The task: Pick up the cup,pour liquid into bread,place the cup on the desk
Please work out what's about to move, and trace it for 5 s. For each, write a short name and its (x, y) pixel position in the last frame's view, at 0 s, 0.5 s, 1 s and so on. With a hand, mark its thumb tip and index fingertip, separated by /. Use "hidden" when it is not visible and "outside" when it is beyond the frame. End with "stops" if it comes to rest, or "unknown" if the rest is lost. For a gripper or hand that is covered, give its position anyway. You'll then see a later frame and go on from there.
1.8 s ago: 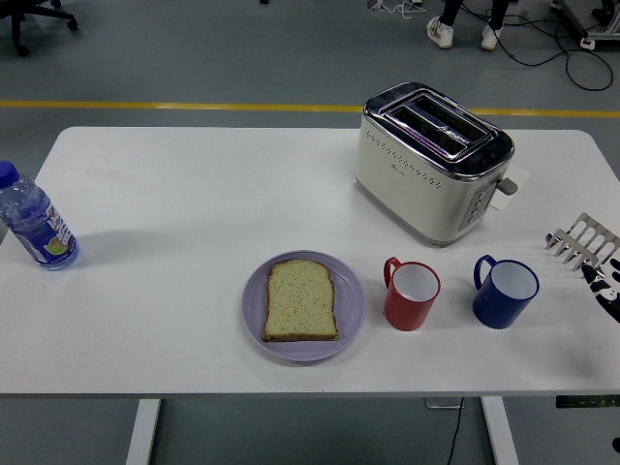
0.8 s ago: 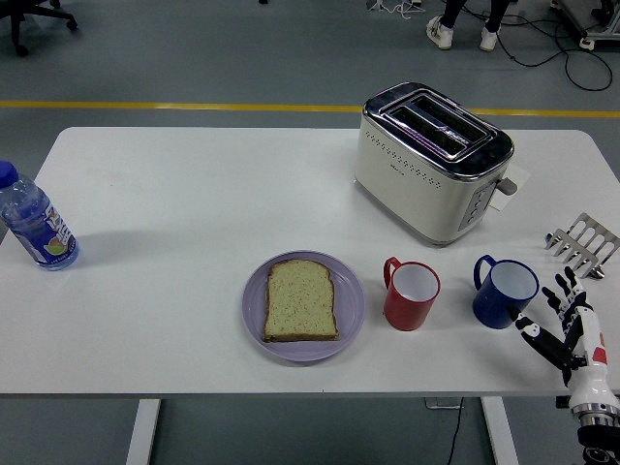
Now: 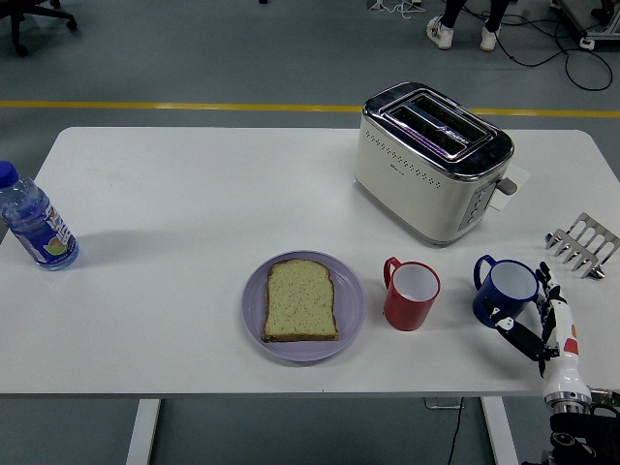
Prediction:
blue mug: (505, 293) (505, 293) (505, 293) (504, 292) (504, 292) (504, 292) (506, 291) (509, 291) (515, 288) (522, 271) (525, 226)
right robot hand: (486, 301)/(543, 264) (480, 298)/(542, 262) (476, 295)/(537, 258) (472, 290)/(533, 255) (472, 287)/(533, 253) (473, 286)/(535, 253) (475, 286)/(531, 254) (479, 286)/(529, 258) (487, 282)/(532, 263) (494, 267)/(540, 247) (493, 226)/(542, 201)

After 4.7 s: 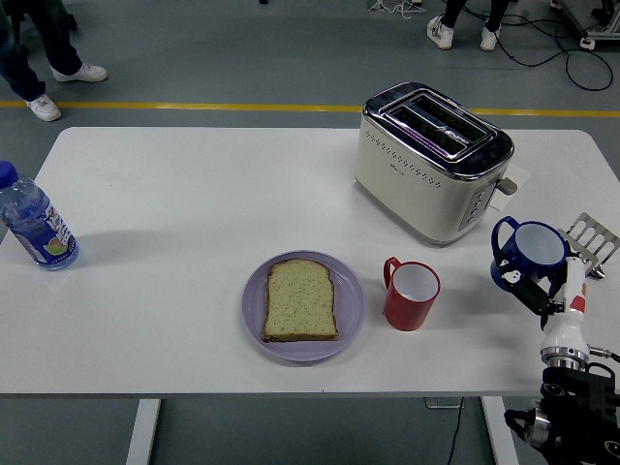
blue mug: (527, 256) (524, 206) (475, 174) (415, 181) (370, 196) (346, 208) (340, 219) (335, 224) (337, 212) (373, 174) (438, 159)
right robot hand: (498, 254)/(544, 232) (489, 207)/(540, 180) (443, 187)/(486, 143) (390, 201)/(417, 149) (358, 224)/(359, 168) (340, 240)/(326, 187) (338, 247)/(312, 204) (335, 250)/(303, 213) (337, 240)/(308, 195) (354, 200)/(364, 140) (408, 169)/(449, 127)

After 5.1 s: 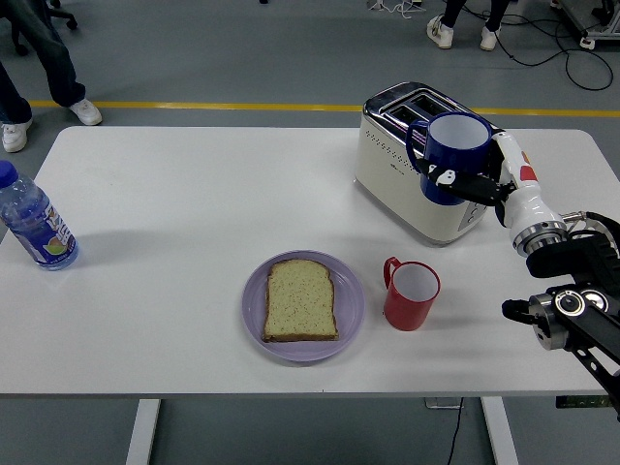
blue mug: (452, 157) (512, 180) (547, 220) (544, 249) (519, 267) (509, 277) (509, 284) (508, 290) (507, 293) (506, 290) (508, 285)
right robot hand: (420, 164)/(467, 127) (479, 180)/(530, 156) (515, 219)/(565, 199) (513, 249)/(561, 229) (488, 267)/(535, 245) (479, 277)/(524, 256) (480, 284)/(524, 263) (479, 289)/(523, 267) (478, 290)/(523, 262) (476, 287)/(527, 250) (477, 282)/(531, 244)

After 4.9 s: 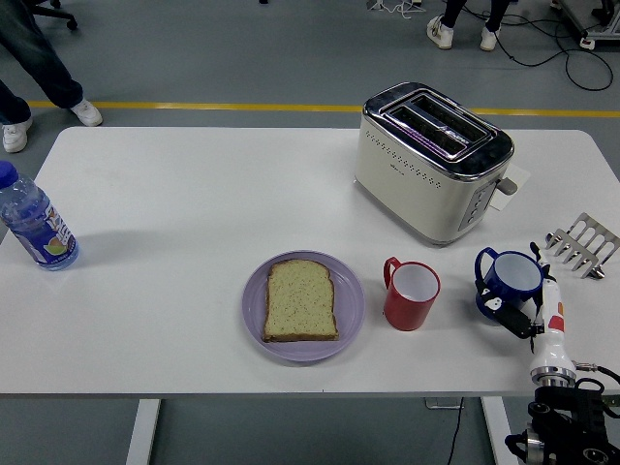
right robot hand: (478, 282)/(532, 244) (476, 284)/(530, 244) (472, 288)/(526, 245) (483, 264)/(545, 214) (555, 238)/(580, 191) (604, 223)/(598, 182) (615, 225)/(596, 192) (618, 230)/(603, 196) (618, 233)/(608, 200) (618, 239)/(609, 207) (618, 242)/(610, 210)

